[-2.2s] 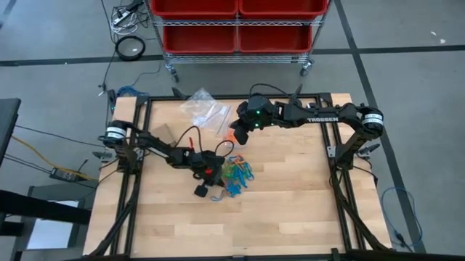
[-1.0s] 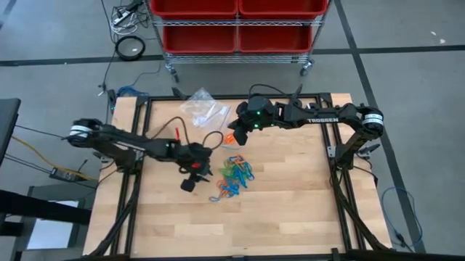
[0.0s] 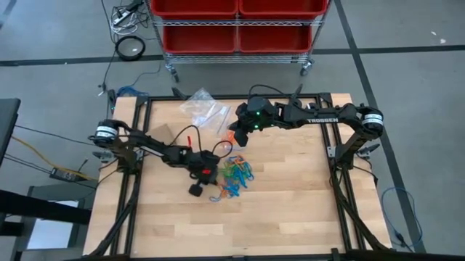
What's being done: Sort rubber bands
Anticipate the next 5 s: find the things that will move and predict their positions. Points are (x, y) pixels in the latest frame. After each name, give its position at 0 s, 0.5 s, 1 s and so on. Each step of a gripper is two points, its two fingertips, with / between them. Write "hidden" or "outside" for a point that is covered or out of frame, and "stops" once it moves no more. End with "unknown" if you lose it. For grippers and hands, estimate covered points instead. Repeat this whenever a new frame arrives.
orange rubber band: (220, 186) (214, 179) (215, 167) (222, 153) (228, 138) stops
robot's left gripper: (216, 185)/(216, 185) (211, 175)/(211, 175) (217, 158)/(217, 158) (224, 140)/(224, 140) (227, 135)/(226, 139) (226, 134)/(224, 143) (216, 149)/(212, 159) (206, 190)/(201, 198) (210, 190)/(205, 198) (214, 193)/(210, 200) (213, 200)/(212, 200)

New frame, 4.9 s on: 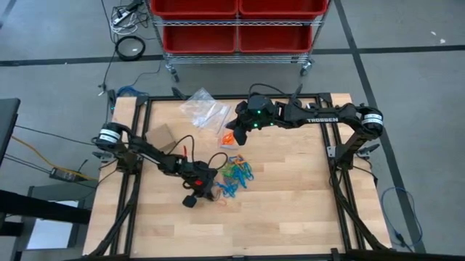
clear zip bag with orange bands: (228, 137) (228, 137) (228, 138) (229, 138) (229, 138) (229, 138) (229, 139) (228, 140) (229, 141) (230, 138) (237, 129)
orange rubber band: (228, 138) (228, 138) (228, 138) (229, 139) (229, 139) (229, 139) (229, 140) (228, 142) (229, 142) (230, 140) (236, 131)
orange rubber band: (220, 202) (217, 197) (214, 191) (214, 191) (215, 191) (216, 191) (219, 181) (225, 156) (229, 141) (231, 141) (237, 131)
blue rubber band: (214, 198) (211, 196) (210, 190) stops
robot's left gripper: (213, 200)/(212, 201) (211, 195)/(211, 196) (209, 187)/(209, 187) (210, 189)/(210, 190) (211, 188)/(210, 190) (211, 188)/(211, 189) (215, 183)/(215, 183) (226, 149)/(226, 149) (229, 142)/(229, 144) (229, 136)/(225, 147) (209, 150)/(206, 159)
robot's right gripper: (226, 127)/(226, 127) (226, 127)/(226, 127) (225, 128)/(225, 128) (225, 128)/(225, 128) (225, 128)/(225, 128) (225, 128)/(225, 128) (225, 129)/(225, 129) (225, 129)/(225, 129) (225, 130)/(225, 130) (225, 129)/(225, 129) (234, 113)/(234, 113)

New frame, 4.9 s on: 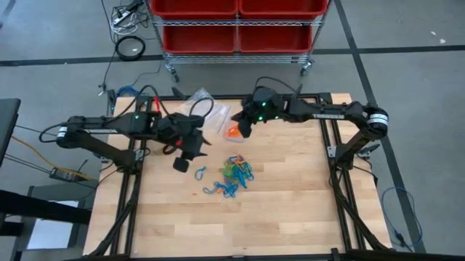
clear zip bag with orange bands: (234, 130) (248, 124) (247, 128) (245, 134) (244, 133) (243, 134) (237, 140) (233, 143) (229, 144) (241, 127) (254, 126)
orange rubber band: (233, 132) (248, 125) (246, 128) (245, 134) (243, 133) (243, 134) (237, 140) (232, 144) (228, 144) (241, 127) (253, 129)
orange rubber band: (234, 133) (249, 126) (247, 130) (245, 135) (243, 134) (243, 135) (237, 141) (232, 145) (228, 145) (241, 129) (253, 129)
orange rubber band: (219, 190) (219, 190) (219, 190) (220, 190) (220, 189) (218, 184) (226, 163) (229, 150) (227, 145) (240, 128) (252, 129)
robot's left gripper: (211, 145)/(207, 155) (208, 186)/(204, 193) (217, 186)/(215, 193) (220, 189)/(219, 194) (221, 192)/(221, 193) (215, 187)/(215, 187) (225, 160)/(225, 160) (227, 150)/(227, 150) (226, 143)/(225, 150) (217, 145)/(215, 155) (220, 179)/(217, 186)
robot's right gripper: (231, 118)/(231, 118) (246, 112)/(246, 112) (243, 118)/(243, 118) (241, 123)/(241, 123) (241, 121)/(241, 121) (240, 122)/(240, 122) (238, 125)/(238, 125) (225, 133)/(225, 133) (225, 133)/(225, 133) (236, 117)/(236, 117) (253, 112)/(253, 112)

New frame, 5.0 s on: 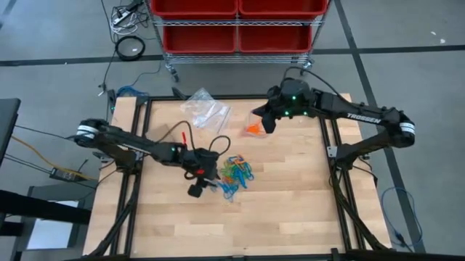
clear zip bag with orange bands: (255, 126) (254, 134) (254, 131) (252, 132) (251, 134) stops
orange rubber band: (237, 161) (237, 161) (237, 161) hidden (232, 174) (231, 175) stops
robot's left gripper: (220, 180)/(217, 187) (233, 175)/(230, 182) (236, 175)/(234, 182) (238, 180)/(238, 180) (218, 166)/(218, 166) (215, 167)/(214, 173) (228, 174)/(226, 182) (228, 173)/(228, 177) (229, 173)/(228, 178) (226, 175)/(226, 175) (220, 171)/(220, 171)
robot's right gripper: (253, 112)/(253, 112) (249, 122)/(249, 122) (251, 119)/(251, 119) (251, 120)/(251, 120) (251, 122)/(251, 122) (250, 123)/(250, 123) (249, 124)/(249, 124) stops

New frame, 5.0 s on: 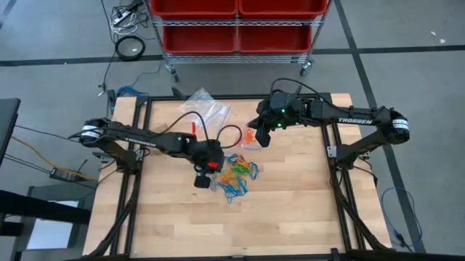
clear zip bag with orange bands: (251, 137) (248, 138) (248, 138) (248, 137) (248, 137) (247, 136) (240, 142) (236, 146) stops
orange rubber band: (249, 136) (246, 138) (248, 137) (247, 137) (247, 136) (246, 136) (240, 142) (236, 146) stops
orange rubber band: (249, 138) (246, 139) (248, 138) (247, 138) (247, 138) (246, 137) (240, 143) (236, 147) stops
orange rubber band: (248, 137) (246, 138) (247, 138) (247, 137) (246, 137) (246, 136) (239, 143) (235, 146) stops
orange rubber band: (228, 176) (228, 176) (230, 178) (230, 177) (229, 177) (229, 177) (225, 171) (214, 175) (204, 189) (200, 202) (200, 202)
small clump of orange rubber bands: (227, 178) (227, 178) (230, 178) (229, 178) (229, 178) (228, 178) (224, 174) (213, 178) (203, 190) (198, 203) (198, 204)
robot's left gripper: (220, 170)/(220, 171) (218, 167)/(217, 175) (228, 176)/(227, 182) (233, 168)/(233, 174) (233, 169)/(233, 174) (231, 173)/(231, 173) (226, 165)/(226, 165) (214, 166)/(214, 167) (204, 191)/(204, 192) (203, 199)/(201, 203) (203, 200)/(203, 201)
robot's right gripper: (247, 125)/(247, 125) (246, 126)/(246, 126) (246, 125)/(246, 125) (246, 125)/(246, 125) (245, 124)/(245, 124) (245, 124)/(245, 124) (243, 129)/(243, 129) (235, 138)/(235, 138) stops

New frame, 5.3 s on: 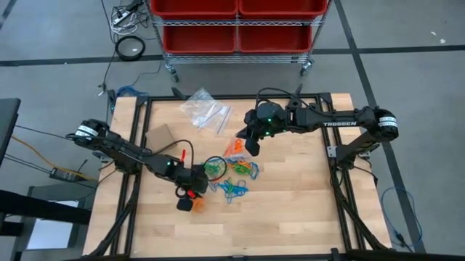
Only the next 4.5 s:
orange rubber band: (200, 202) (210, 193) (220, 185) (232, 170) (237, 156) (234, 154) stops
robot's left gripper: (203, 194)/(202, 197) (204, 197)/(202, 203) (210, 200)/(210, 201) (233, 167)/(233, 168) (240, 153)/(240, 154) (237, 146)/(235, 157) (212, 179)/(208, 189) (204, 198)/(202, 207) (202, 201)/(200, 207) (202, 204)/(202, 204)

